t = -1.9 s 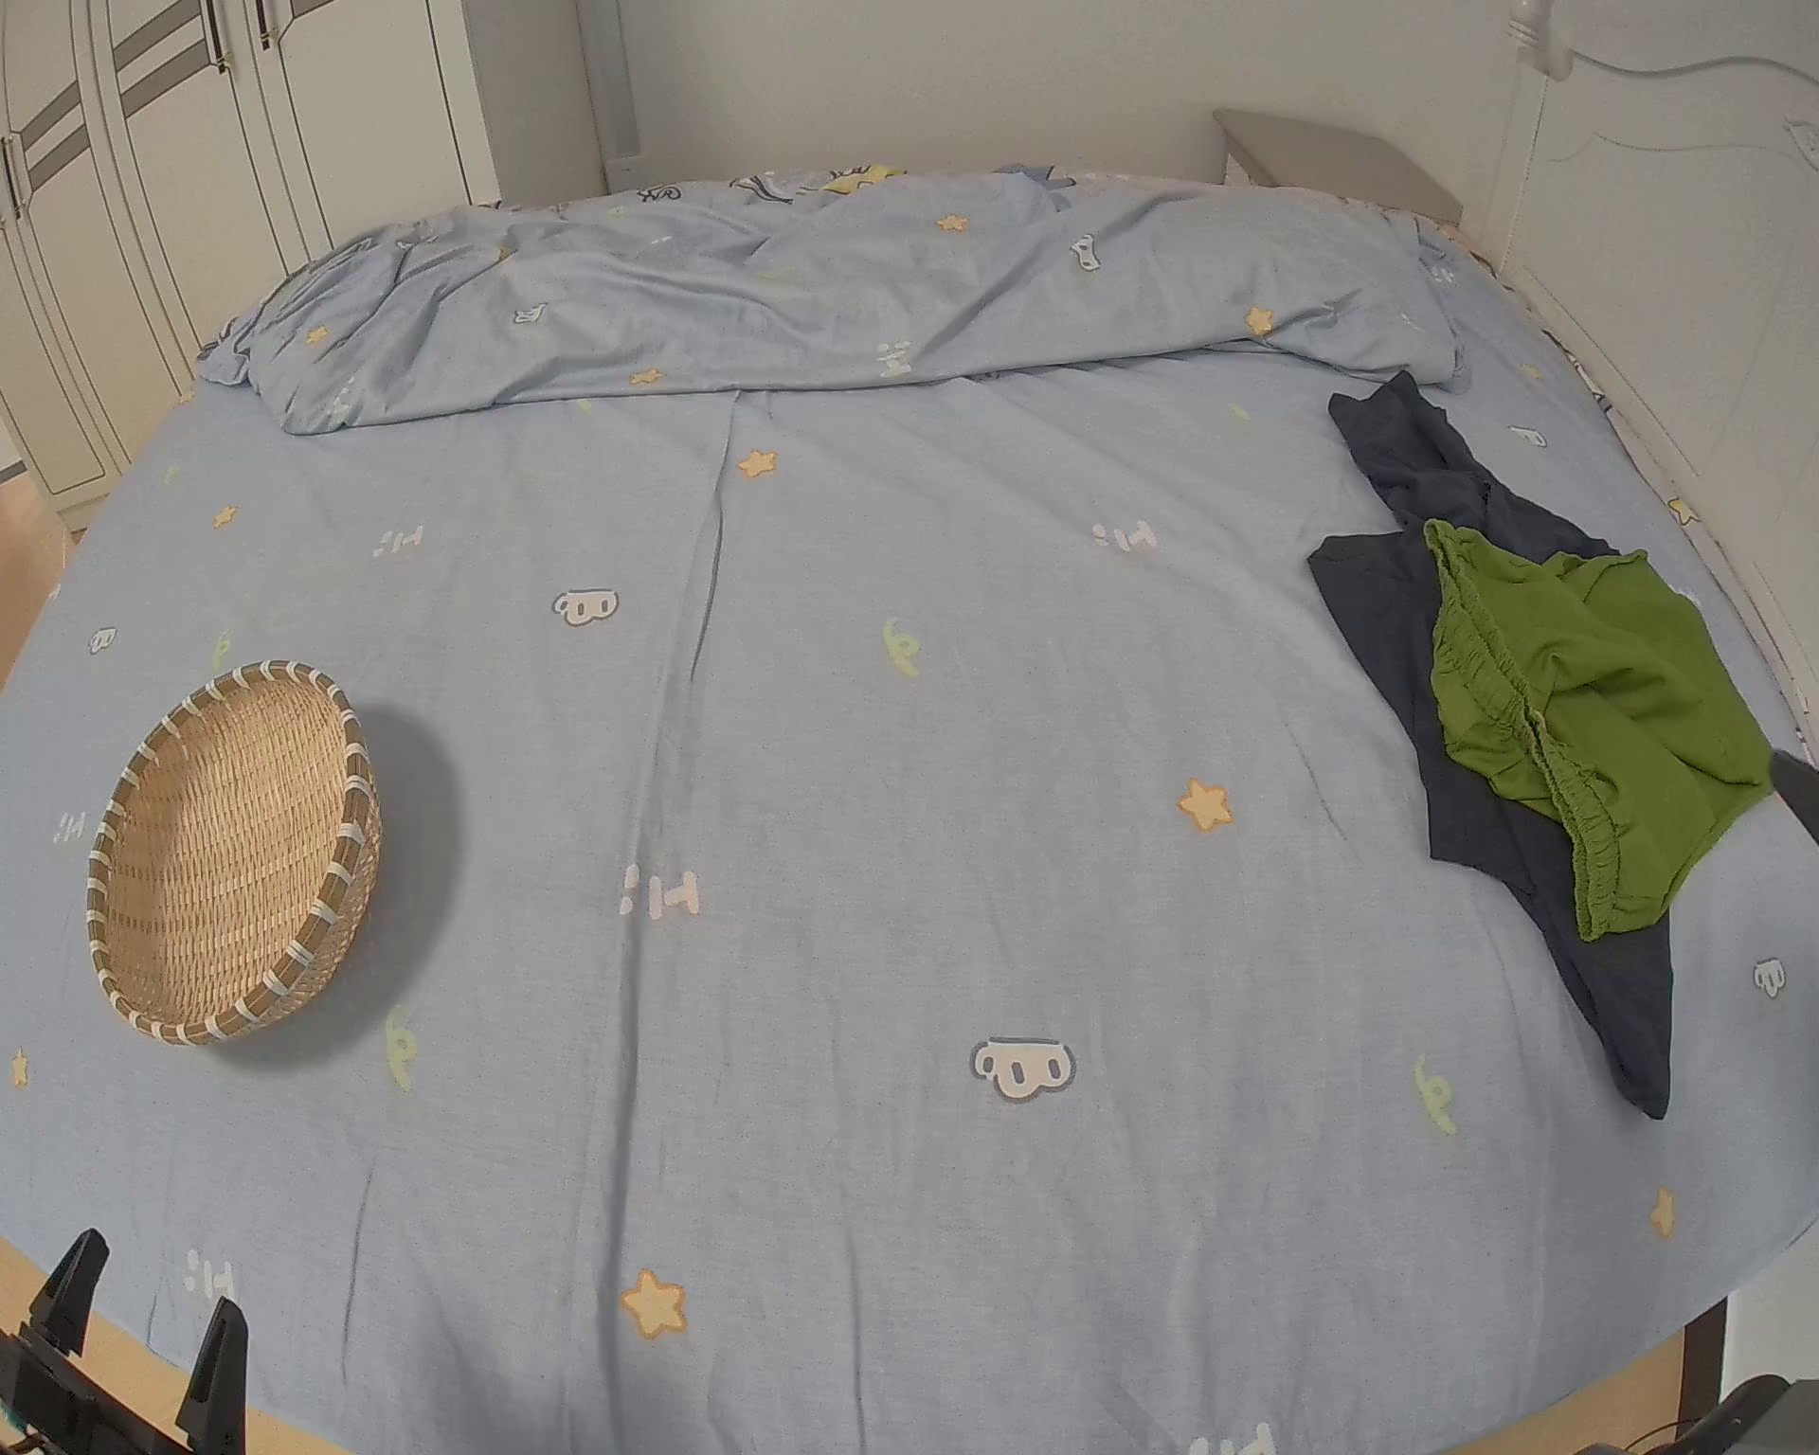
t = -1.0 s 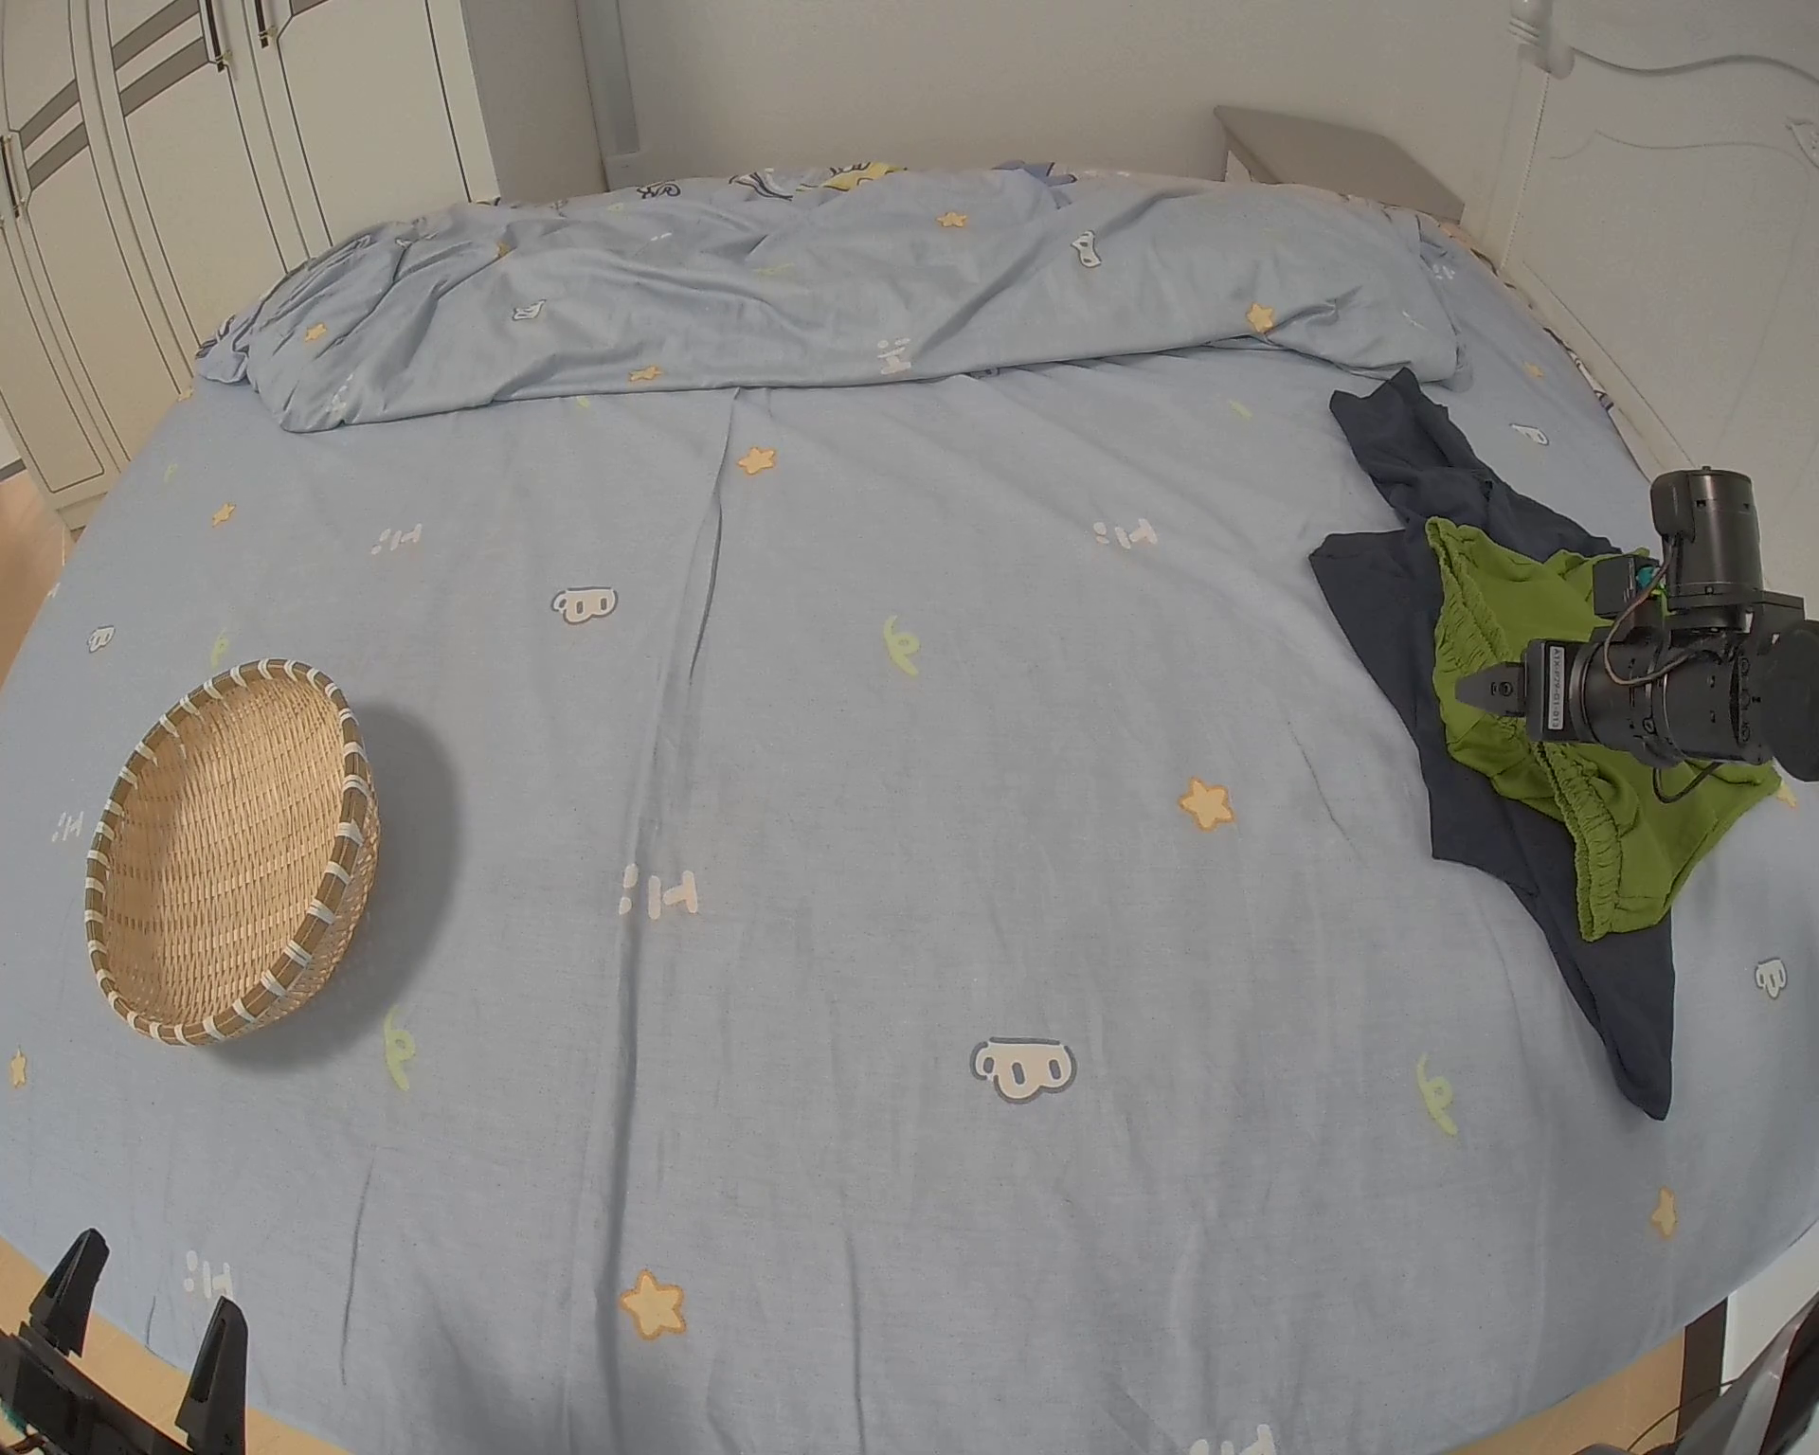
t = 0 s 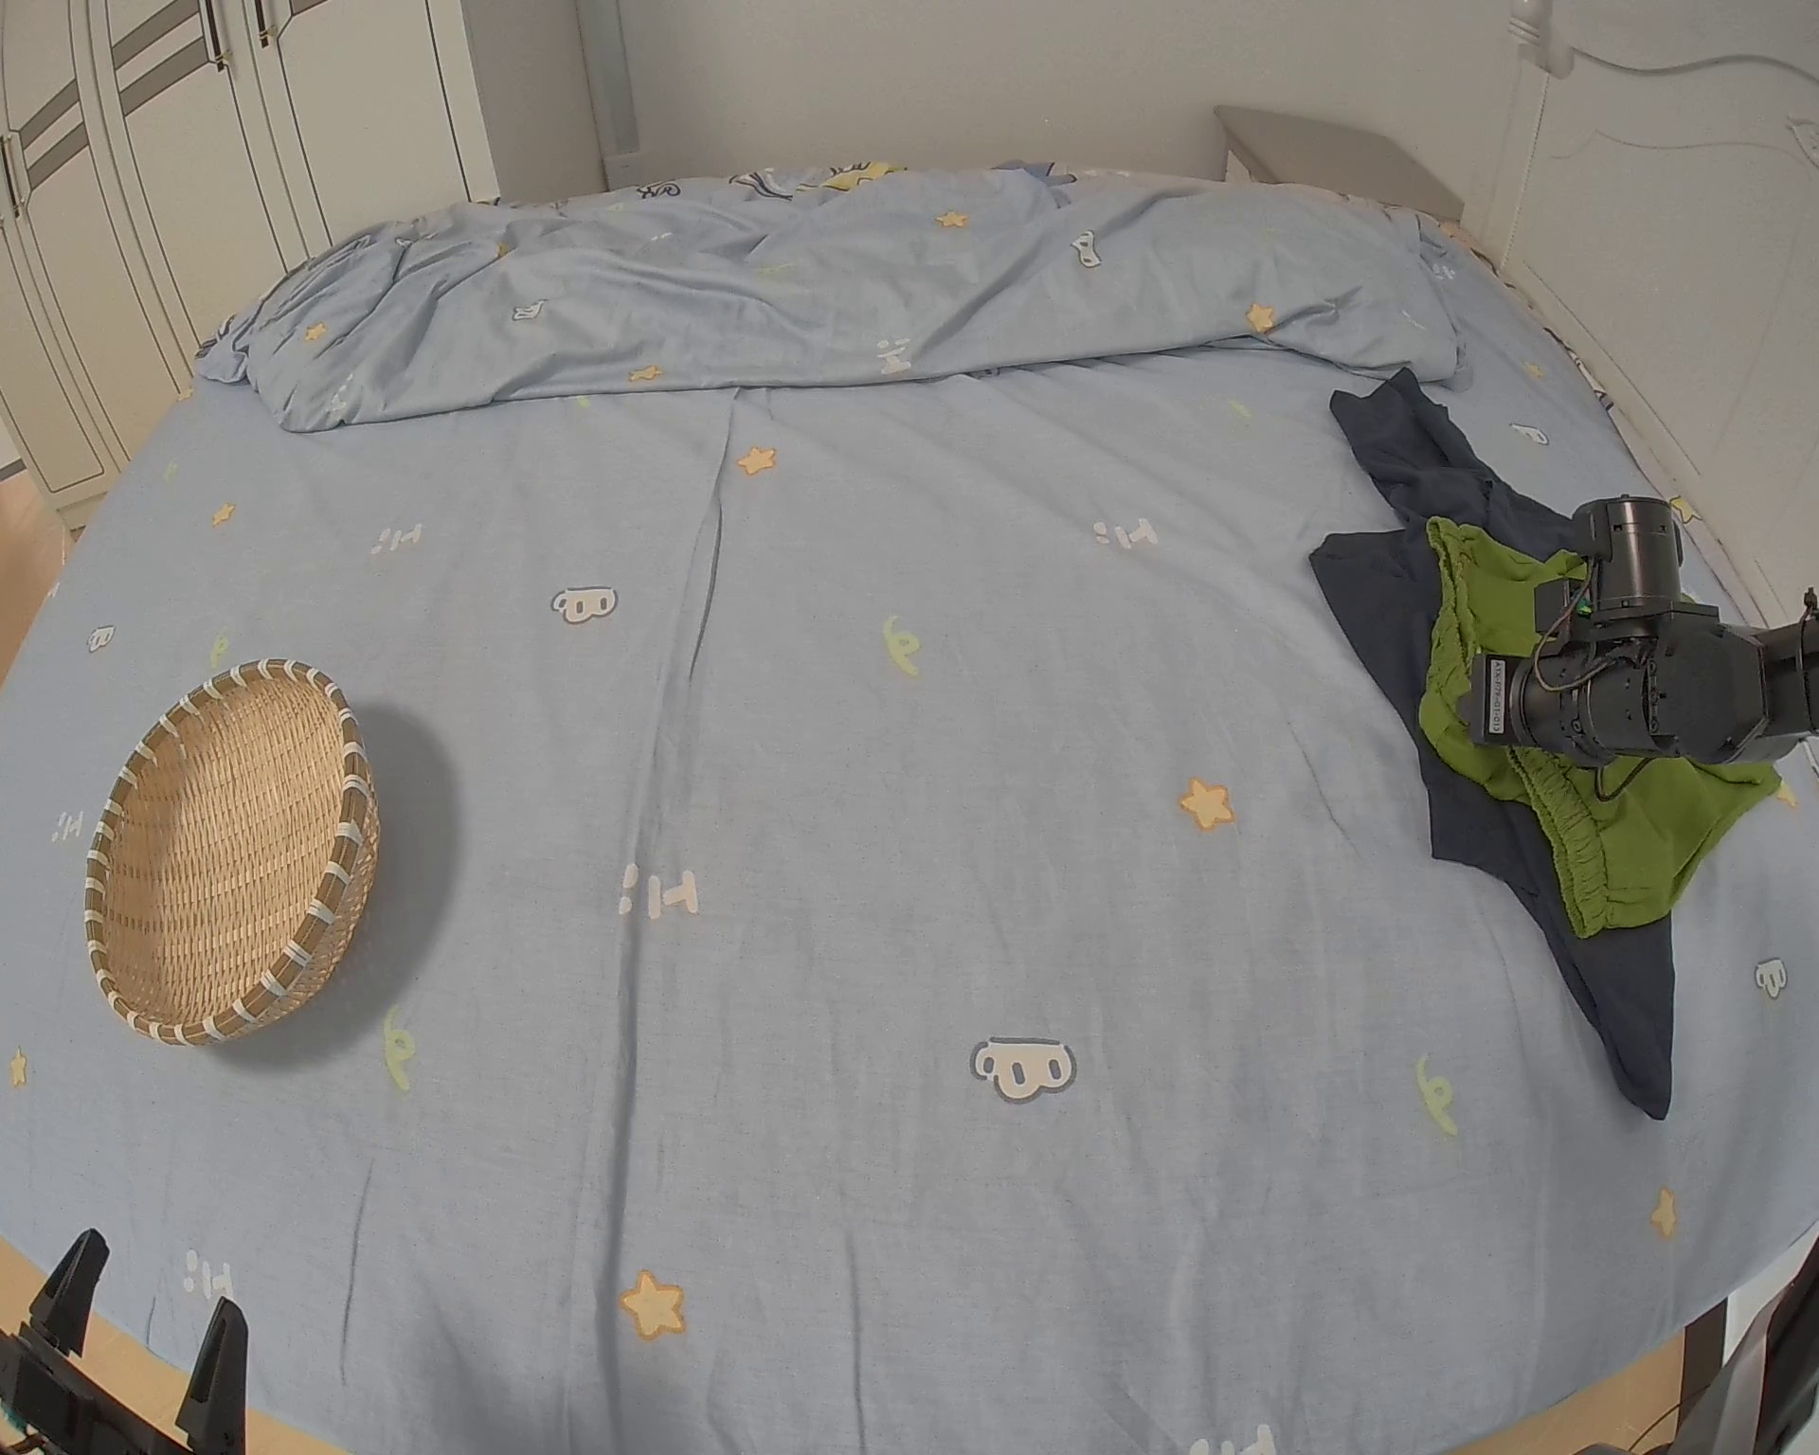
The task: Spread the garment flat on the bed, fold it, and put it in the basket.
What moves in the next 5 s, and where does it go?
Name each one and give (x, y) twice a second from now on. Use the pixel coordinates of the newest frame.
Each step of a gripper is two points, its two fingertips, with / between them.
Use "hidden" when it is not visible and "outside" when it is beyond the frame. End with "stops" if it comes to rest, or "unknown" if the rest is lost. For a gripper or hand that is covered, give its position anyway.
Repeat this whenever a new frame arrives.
green drawstring shorts: (1580, 719) (1515, 748) (1450, 778) (1330, 827) (1153, 892) (1037, 949) stops
robot's left gripper: (87, 1221)/(216, 1295) (87, 1221)/(216, 1295) (87, 1221)/(216, 1295) (87, 1221)/(216, 1295) (87, 1221)/(216, 1295) (88, 1221)/(218, 1297) (85, 1216)/(223, 1301) outside/(53, 1206) (236, 980)/(270, 1040) (609, 1211)/(668, 1251) (647, 1249)/(714, 1282)
robot's right gripper: (1453, 715)/(1480, 716) (1465, 680)/(1474, 681) (1423, 600)/(1433, 604) (1103, 597)/(1121, 601) (743, 666)/(765, 669) (617, 844)/(829, 830) (813, 899)/(1015, 885) (1150, 822)/(1306, 841) (1357, 788)/(1472, 834) (1440, 836)/(1525, 865) (1466, 827)/(1543, 857)

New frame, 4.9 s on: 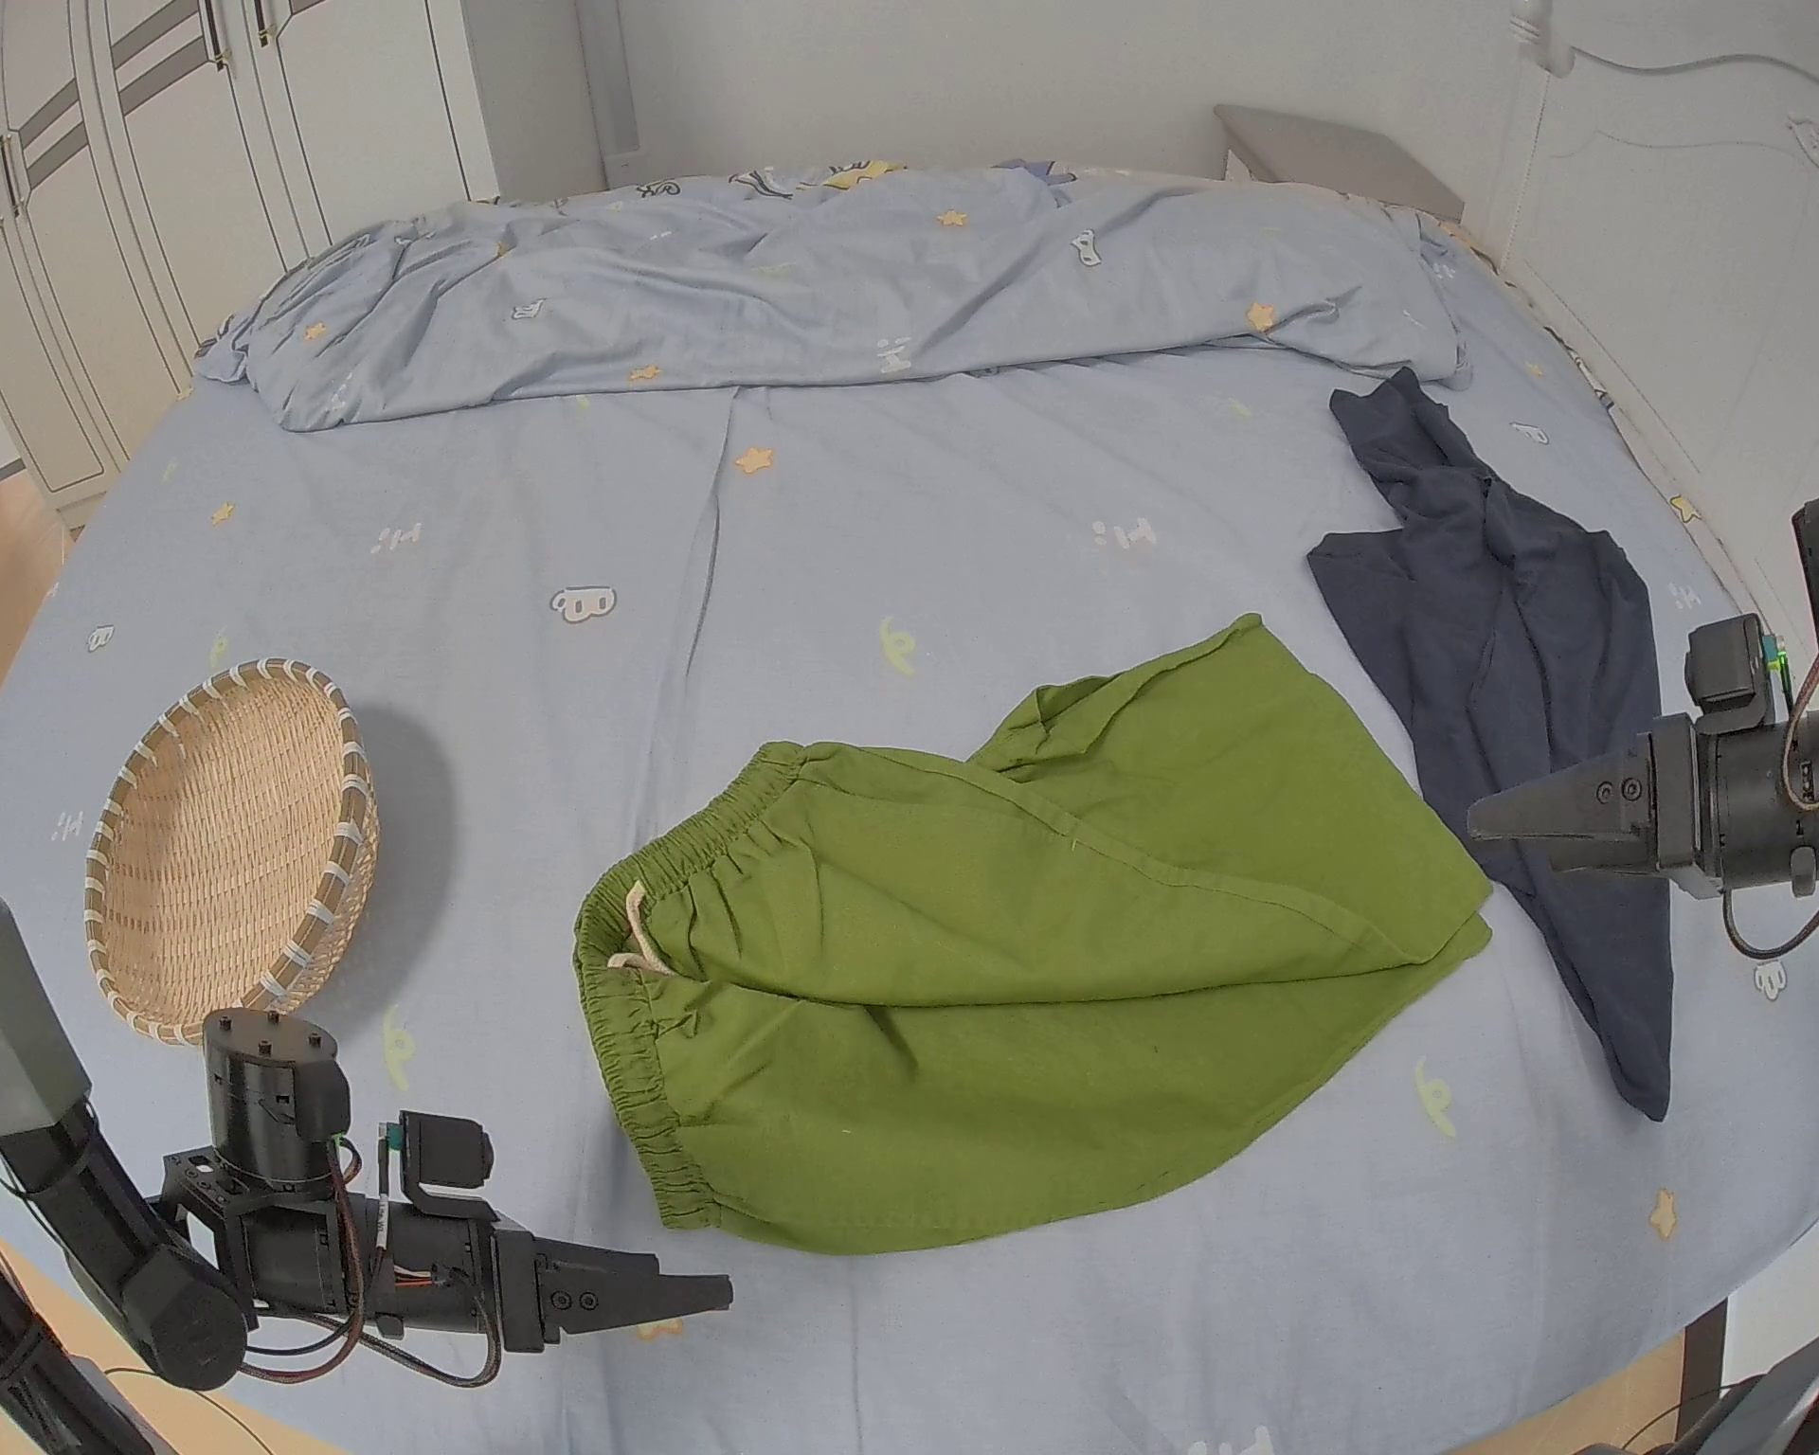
green drawstring shorts: (1032, 949) (1032, 949) (1032, 949) (1032, 951) (1027, 954) (989, 987) (956, 1010) stops
robot's left gripper: (649, 1245)/(715, 1277) (653, 1154)/(733, 1185) (667, 1177)/(747, 1215) (693, 1189)/(703, 1194) (662, 1177)/(668, 1178) (573, 1267)/(578, 1263) (505, 1277)/(511, 1273) stops
robot's right gripper: (1464, 830)/(1541, 859) (1464, 825)/(1541, 855) (1460, 832)/(1537, 860) (1456, 838)/(1534, 865) (1457, 844)/(1535, 870) (1493, 960)/(1570, 975) (1446, 1064)/(1519, 1065) (1391, 1036)/(1432, 1062) (1383, 1022)/(1421, 1052) (1365, 1028)/(1395, 1056) (1358, 1034)/(1386, 1057)

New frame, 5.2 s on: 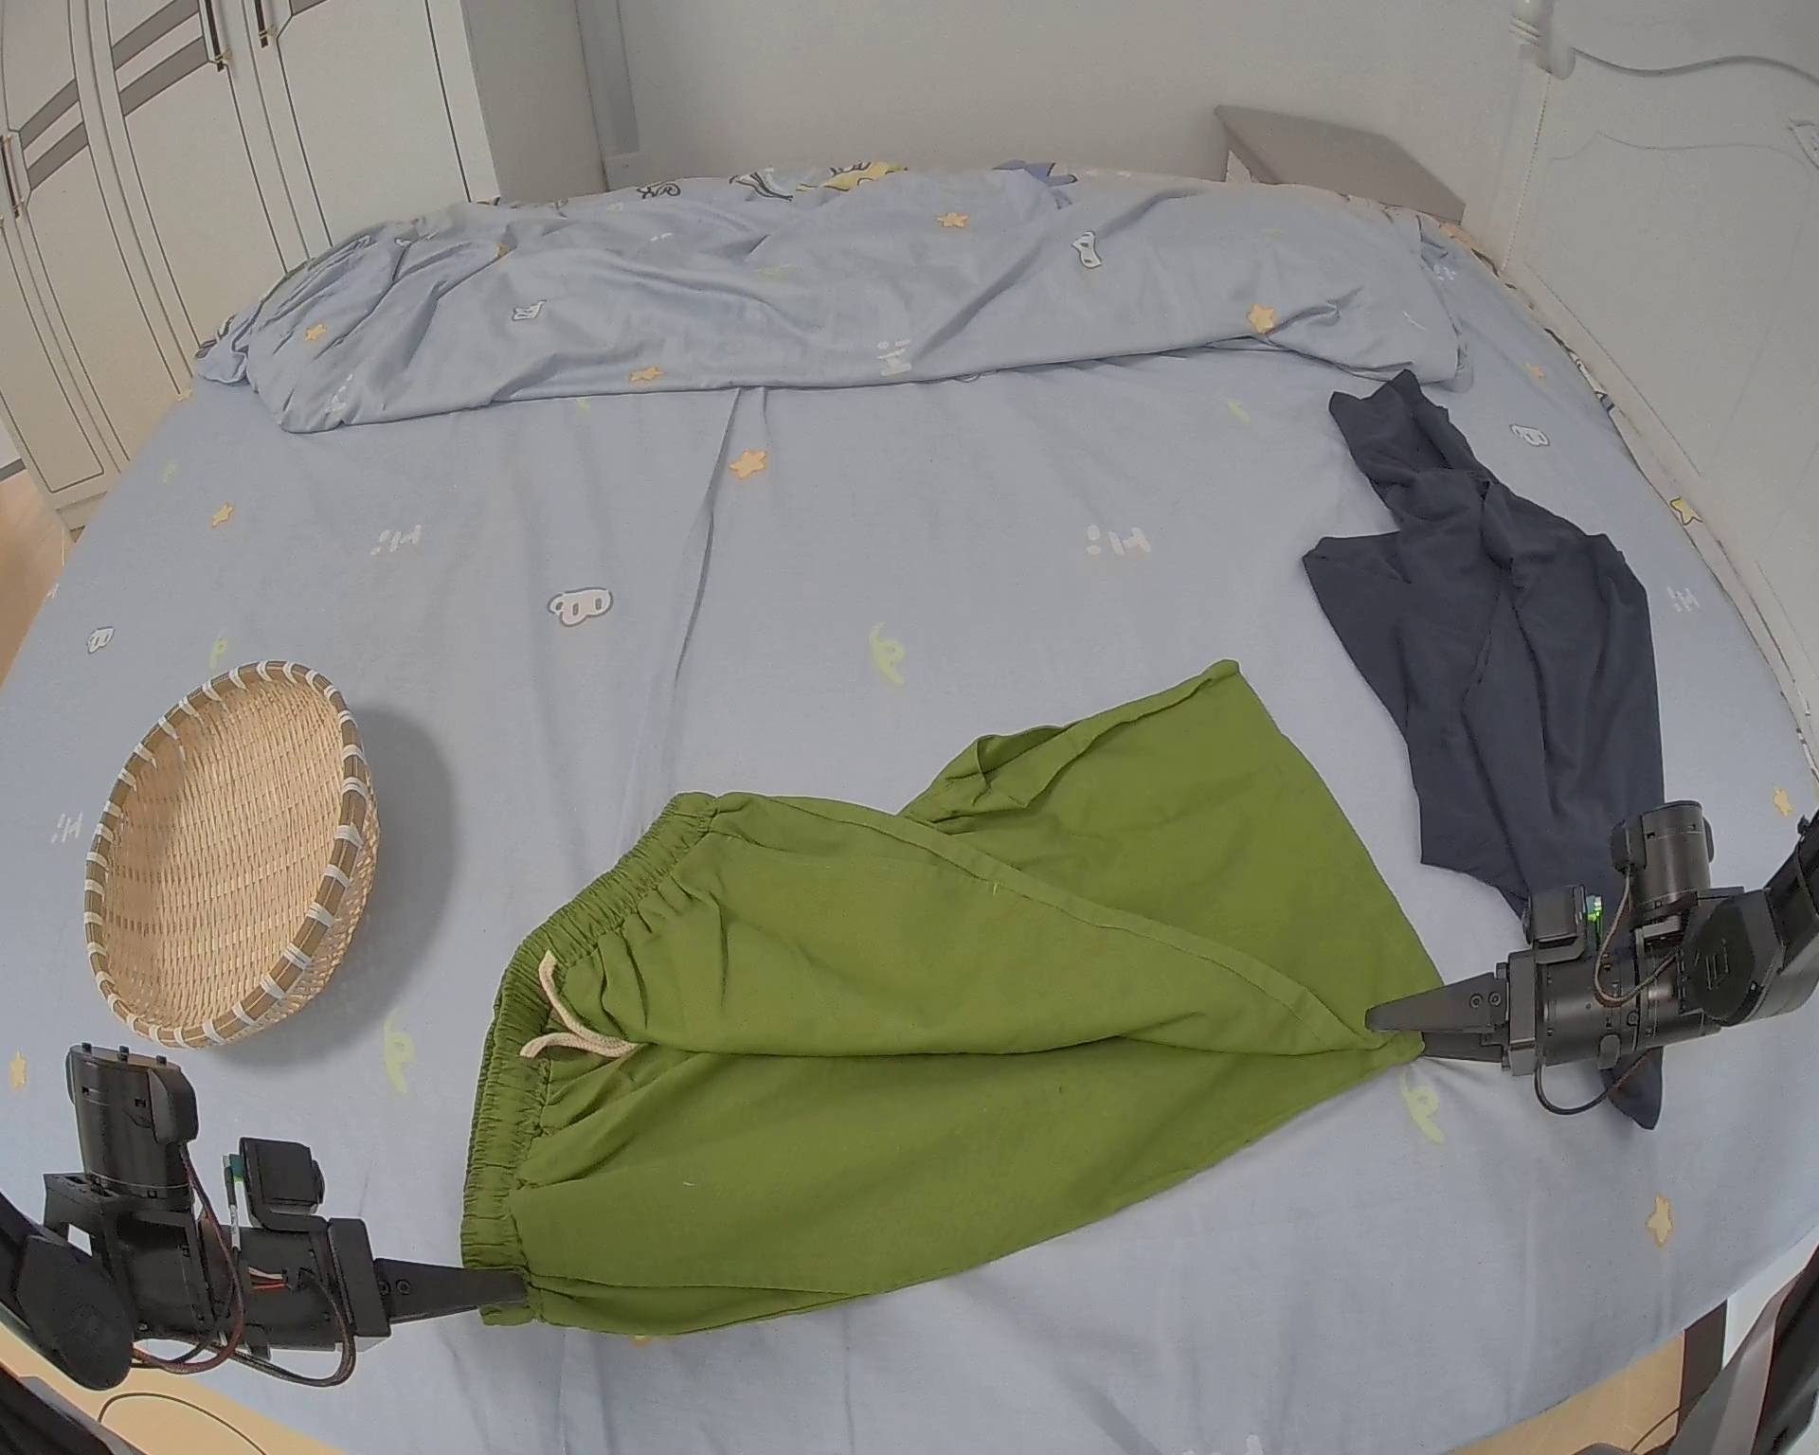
green drawstring shorts: (946, 1012) (946, 1012) (949, 1017) (978, 1063) (972, 1114) (972, 1127) stops
robot's left gripper: (503, 1273)/(509, 1271) (503, 1273)/(509, 1271) (502, 1272)/(507, 1269) (500, 1283)/(506, 1280) (491, 1321)/(498, 1320) (485, 1310)/(493, 1309) (486, 1300)/(494, 1299) (457, 1306)/(529, 1295) (387, 1073)/(452, 1047) (536, 781)/(631, 772) (696, 796)/(798, 814)
robot's right gripper: (1365, 1032)/(1393, 1058) (1375, 1050)/(1383, 1057) (1385, 1062)/(1388, 1065) (1444, 1137)/(1449, 1139) (1438, 1231)/(1444, 1232) (1431, 1268)/(1437, 1268) (1426, 1295)/(1434, 1294) (1397, 1303)/(1460, 1293) (1469, 1175)/(1529, 1157) (1516, 900)/(1584, 884) (1462, 919)/(1534, 899)

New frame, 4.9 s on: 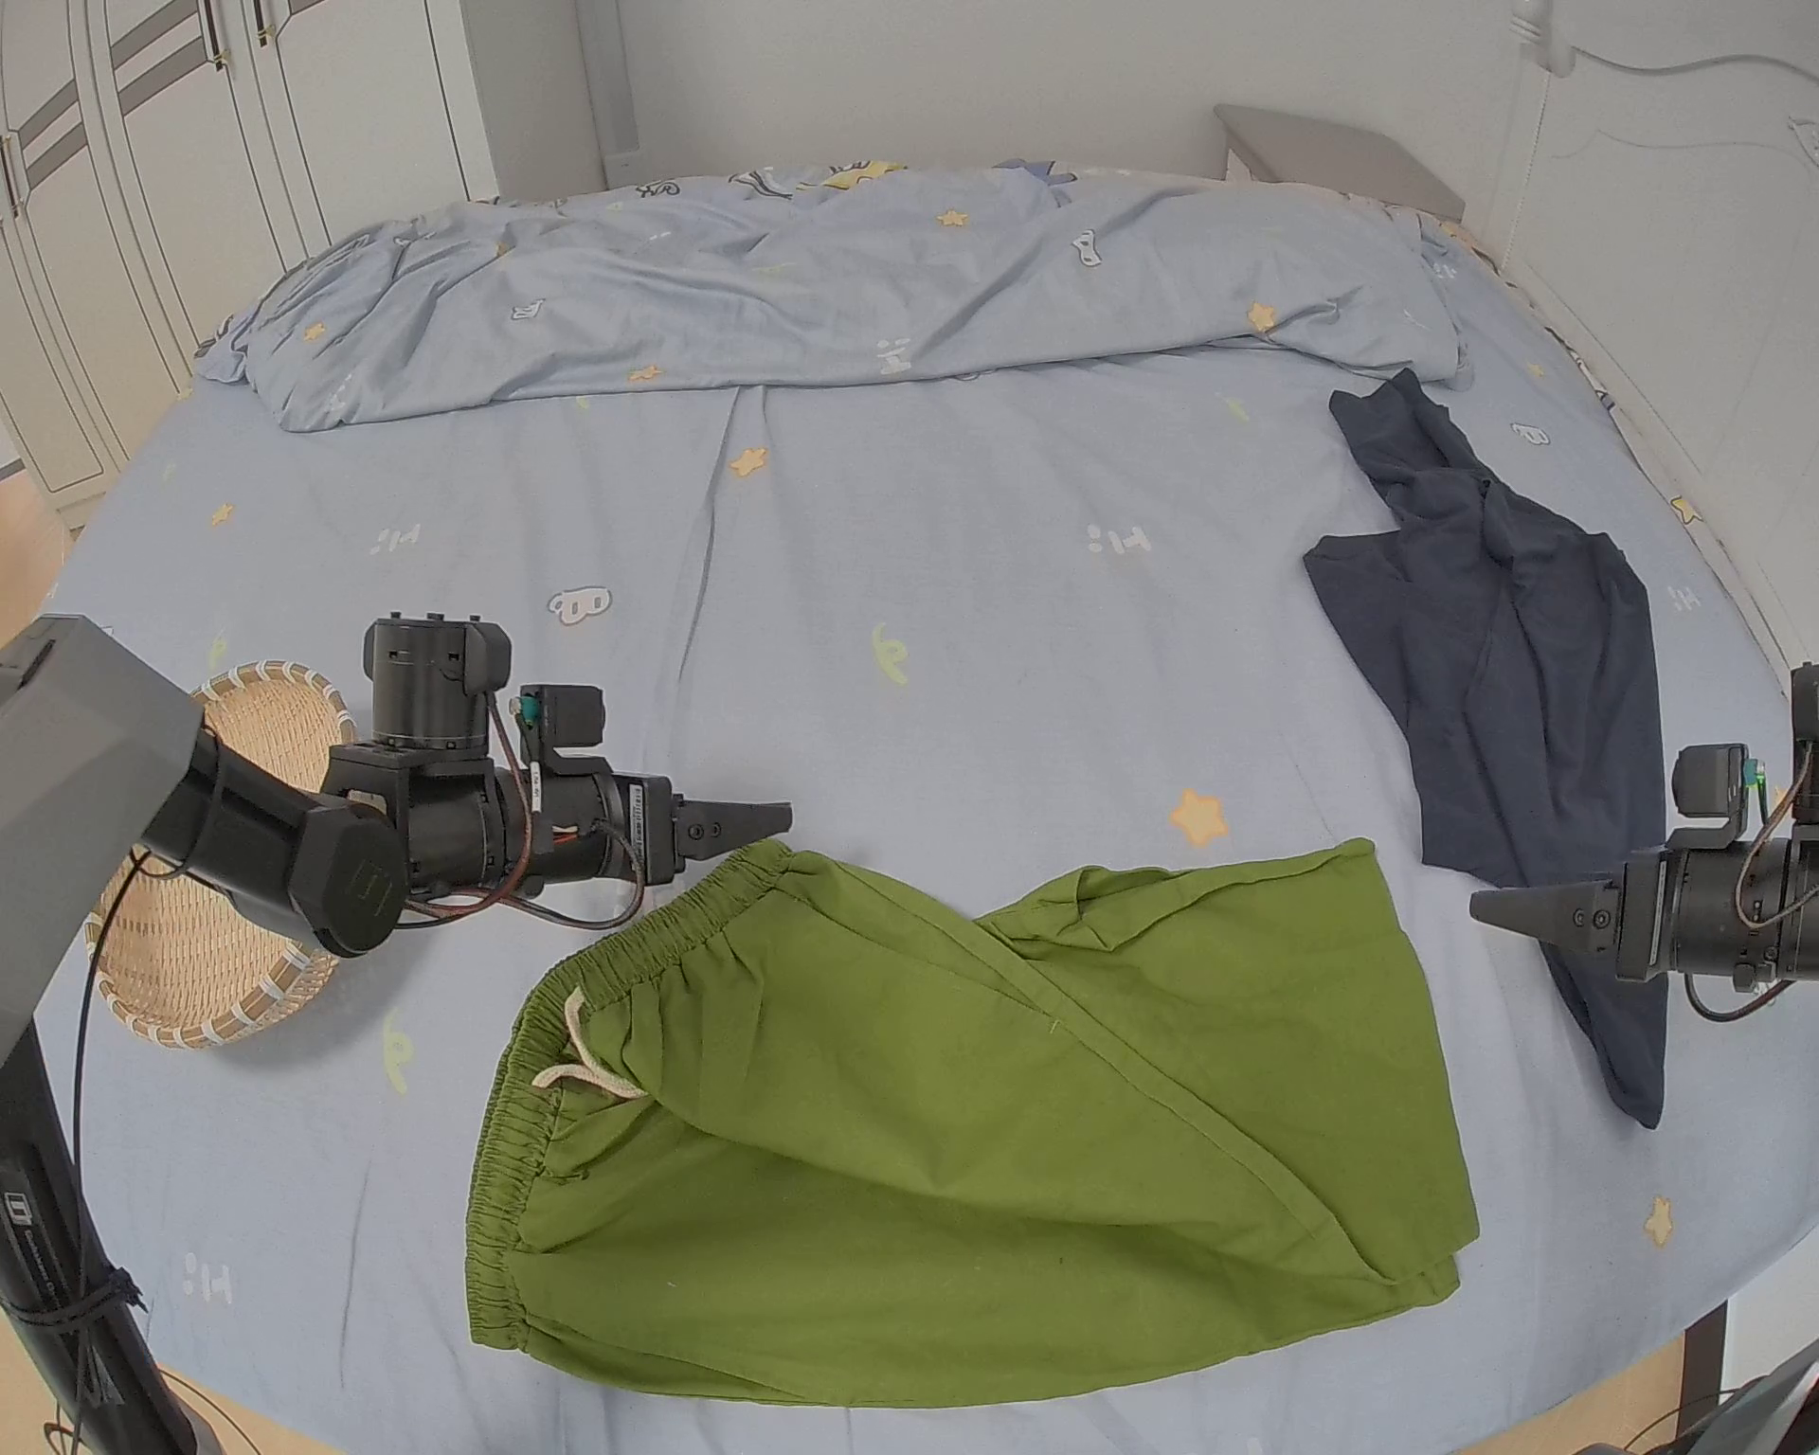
green drawstring shorts: (975, 1137) (975, 1137) (967, 1126) (956, 1108) (936, 1074) (938, 1083) (938, 1083) (938, 1080) (956, 1034) (959, 994) (957, 958)
robot's left gripper: (676, 785)/(777, 800) (716, 833)/(817, 854) (746, 853)/(757, 855) (676, 738)/(686, 737) (608, 677)/(618, 675) (625, 720)/(636, 720) (621, 718)/(631, 718) (611, 719)/(622, 718) (568, 677)/(579, 676) (514, 651)/(524, 649) (484, 628)/(494, 625)
robot's right gripper: (1467, 912)/(1539, 893) (1457, 926)/(1530, 907) (1455, 930)/(1528, 912) (1452, 941)/(1525, 923) (1421, 1006)/(1496, 993) (1399, 1037)/(1470, 1037) (1392, 1045)/(1437, 1046) (1426, 1022)/(1431, 1022) (1453, 788)/(1459, 788) (1394, 546)/(1402, 547) (1313, 506)/(1321, 506)

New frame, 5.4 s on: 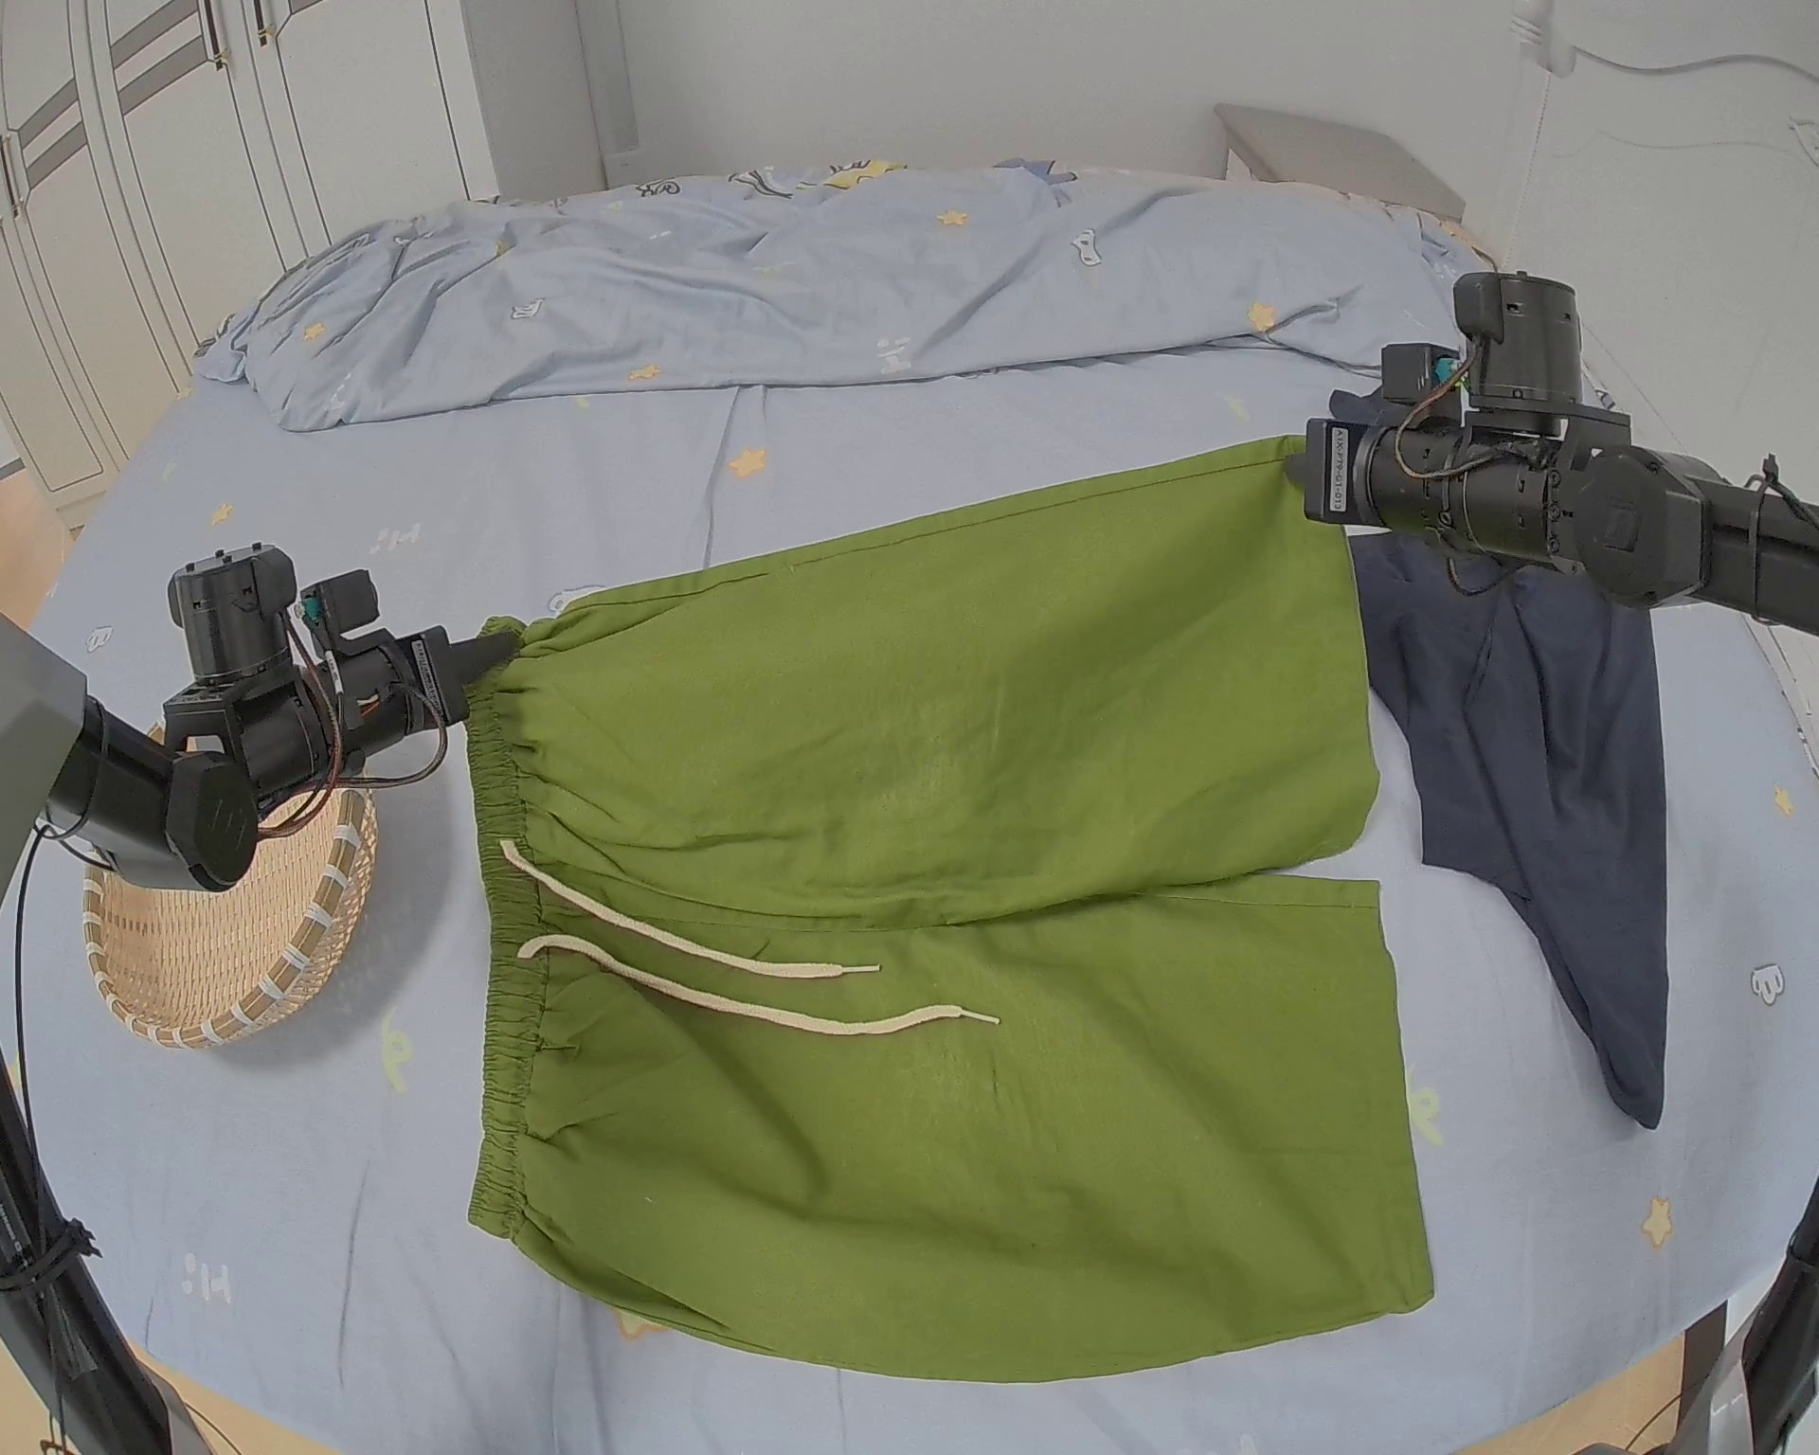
green drawstring shorts: (955, 929) (951, 943) (947, 956) (944, 966) stops
robot's left gripper: (488, 626)/(498, 624) (489, 622)/(498, 619) (485, 623)/(495, 621) (453, 629)/(539, 611) (433, 597)/(532, 571) (439, 761)/(533, 730) (463, 1166)/(544, 1155) (459, 1211)/(544, 1211) (485, 1121)/(564, 1120) (499, 1151)/(569, 1146) (509, 1158)/(517, 1157)
robot's right gripper: (1283, 476)/(1292, 476) (1262, 482)/(1271, 482) (1249, 568)/(1258, 568) (1183, 596)/(1297, 591) (1226, 507)/(1345, 523) (1345, 689)/(1449, 707) (1489, 909)/(1565, 921) (1514, 922)/(1588, 930) stops

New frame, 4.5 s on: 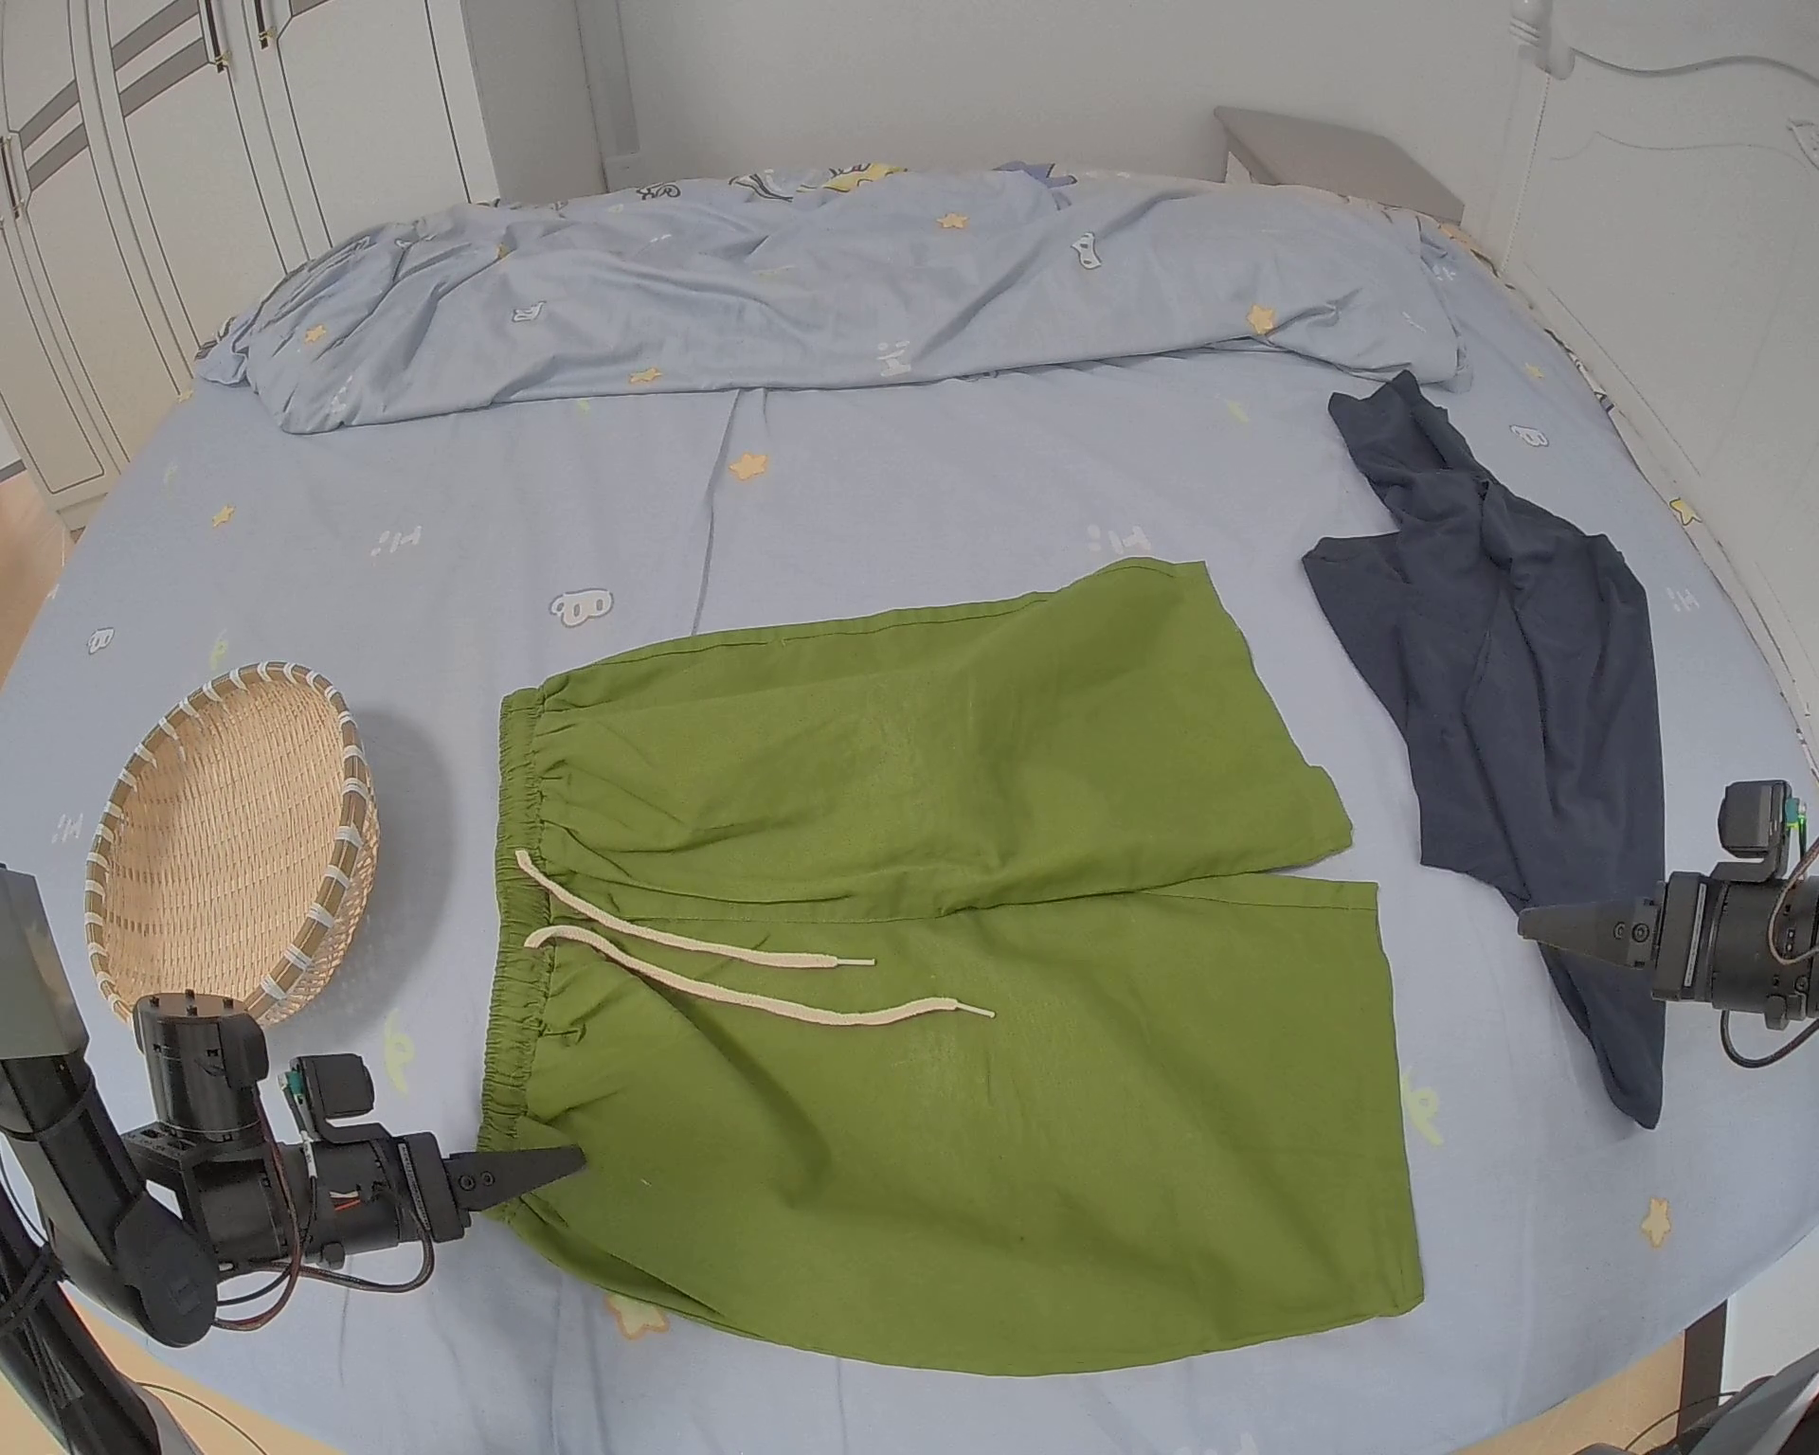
green drawstring shorts: (944, 966) (940, 969) (937, 973) (935, 978) (935, 978) (935, 978) (939, 979) (942, 962) (947, 891) (950, 789) (946, 753)
robot's left gripper: (499, 1151)/(569, 1146) (509, 1158)/(517, 1157) (474, 1195)/(481, 1195) (464, 1185)/(471, 1186) (464, 1184)/(472, 1185) (465, 1185)/(472, 1186) (460, 1186)/(467, 1186) (462, 1163)/(468, 1161) (454, 1077)/(460, 1070) (432, 807)/(437, 796) (455, 700)/(460, 689)
robot's right gripper: (1513, 931)/(1587, 938) (1512, 936)/(1586, 942) (1447, 1130)/(1520, 1120) (1392, 1230)/(1452, 1225) (1343, 1264)/(1407, 1262) (1292, 1289)/(1357, 1275) (1353, 1283)/(1358, 1283) (1385, 1261)/(1390, 1259) (1424, 1001)/(1428, 1002) (1409, 670)/(1413, 675) (1329, 561)/(1335, 567)

